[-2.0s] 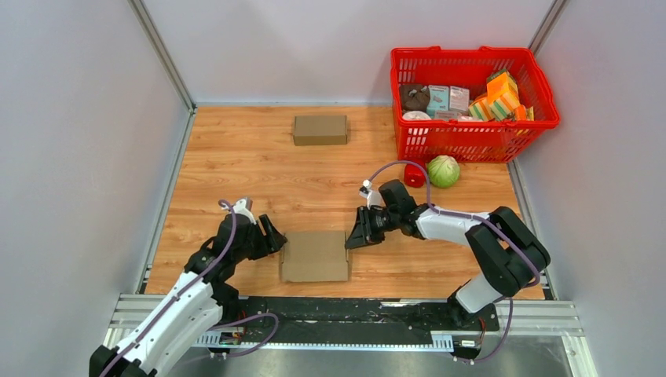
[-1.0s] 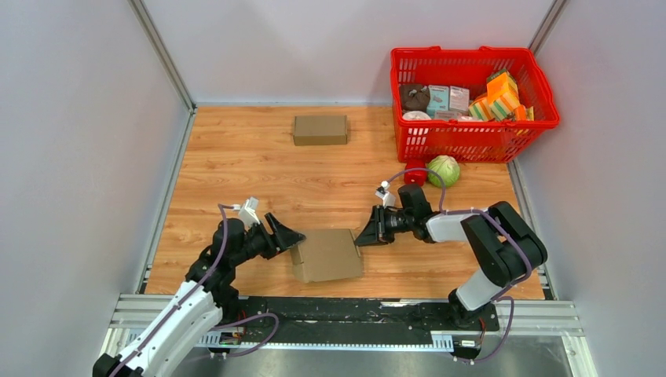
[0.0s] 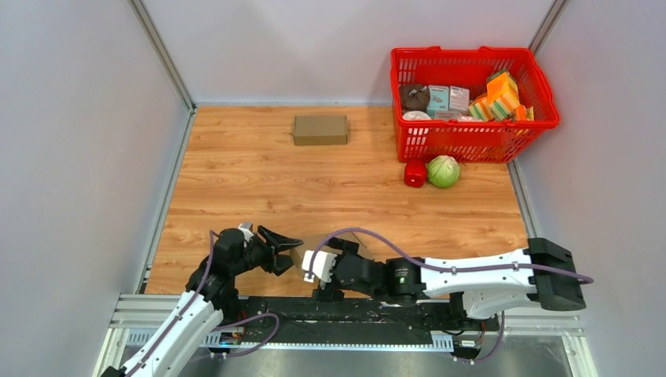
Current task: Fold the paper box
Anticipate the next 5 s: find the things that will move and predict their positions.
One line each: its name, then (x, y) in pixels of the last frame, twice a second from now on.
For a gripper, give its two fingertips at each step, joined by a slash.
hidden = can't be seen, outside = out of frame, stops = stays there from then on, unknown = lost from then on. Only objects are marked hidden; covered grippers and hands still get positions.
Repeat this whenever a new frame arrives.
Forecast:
brown cardboard box: (333, 254) (334, 250) (339, 253) (350, 251) stops
robot's left gripper: (299, 256)/(301, 241) (300, 253)/(300, 237) (282, 249)/(291, 234) (256, 233)/(269, 226) (286, 236)/(300, 234) (306, 229)/(318, 233) (313, 238)/(323, 242) (320, 241)/(323, 243) (320, 243)/(325, 245) (318, 244)/(323, 246) (309, 232)/(324, 239)
robot's right gripper: (321, 281)/(330, 247) (319, 261)/(325, 236) (328, 260)/(332, 242) (336, 261)/(341, 245) (336, 253)/(351, 226) (376, 253)/(392, 245) (382, 256)/(390, 253) (380, 254)/(384, 253) (385, 255)/(394, 252) (386, 252)/(395, 249) (381, 242)/(396, 238)

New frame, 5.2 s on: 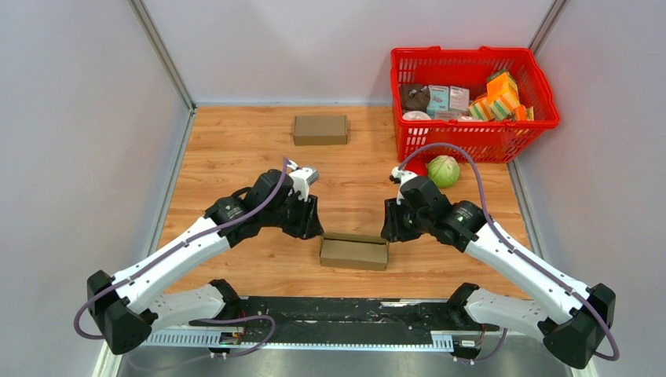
brown cardboard box: (354, 252) (355, 245) (358, 238) (361, 232) (360, 233) stops
robot's left gripper: (315, 228)/(323, 232) (317, 233)/(324, 236) (315, 233)/(325, 237) (358, 191)/(363, 193) (351, 201)/(354, 201) (347, 204)/(349, 204) (350, 198)/(354, 199) (346, 210)/(349, 211) (341, 218)/(344, 218) (331, 218)/(341, 220) (330, 214)/(338, 215)
robot's right gripper: (382, 235)/(391, 233) (382, 238)/(388, 236) (383, 241)/(388, 240) (381, 244)/(385, 242) (378, 243)/(383, 241) (365, 235)/(371, 233) (368, 247)/(371, 246) (377, 234)/(380, 234) (381, 238)/(384, 239) (382, 241)/(391, 242) (384, 236)/(394, 239)

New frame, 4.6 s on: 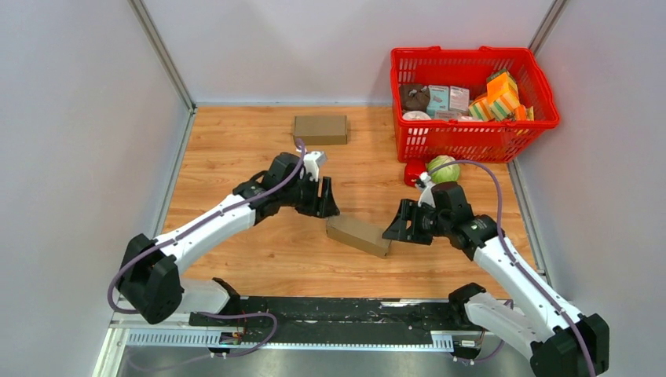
brown cardboard box: (359, 236) (357, 237) (351, 267) (351, 268) (340, 232) (325, 172) (317, 125) (318, 115) stops
robot's left gripper: (323, 208)/(338, 212) (330, 217)/(335, 217) (301, 252)/(317, 257) (313, 257)/(326, 258) (317, 243)/(325, 242) (295, 172)/(302, 168) (291, 119)/(298, 116) (293, 105)/(300, 102) stops
robot's right gripper: (383, 236)/(399, 238) (382, 238)/(389, 240) (372, 266)/(391, 264) (371, 265)/(385, 266) (366, 246)/(376, 247) (335, 158)/(347, 158) (333, 114)/(344, 114) stops

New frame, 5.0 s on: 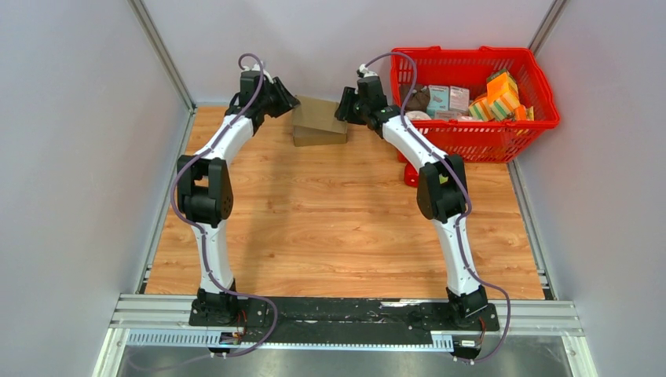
brown cardboard box: (321, 115) (323, 116) (325, 115) (326, 109) (320, 128) (319, 158) (318, 173) (319, 159) stops
robot's left gripper: (296, 106)/(301, 102) (299, 109)/(305, 105) (301, 116)/(307, 112) (303, 125)/(309, 121) (296, 145)/(302, 141) (289, 165)/(295, 161) (293, 166)/(298, 162) (294, 150)/(299, 146) (292, 157)/(301, 150) (271, 165)/(286, 158) (237, 174)/(256, 183)
robot's right gripper: (336, 115)/(348, 116) (340, 113)/(352, 115) (340, 101)/(353, 103) (333, 82)/(345, 84) (328, 103)/(340, 106) (334, 147)/(346, 151) (335, 163)/(347, 167) (335, 153)/(347, 157) (333, 142)/(346, 147) (356, 153)/(385, 154) (445, 196)/(477, 193)

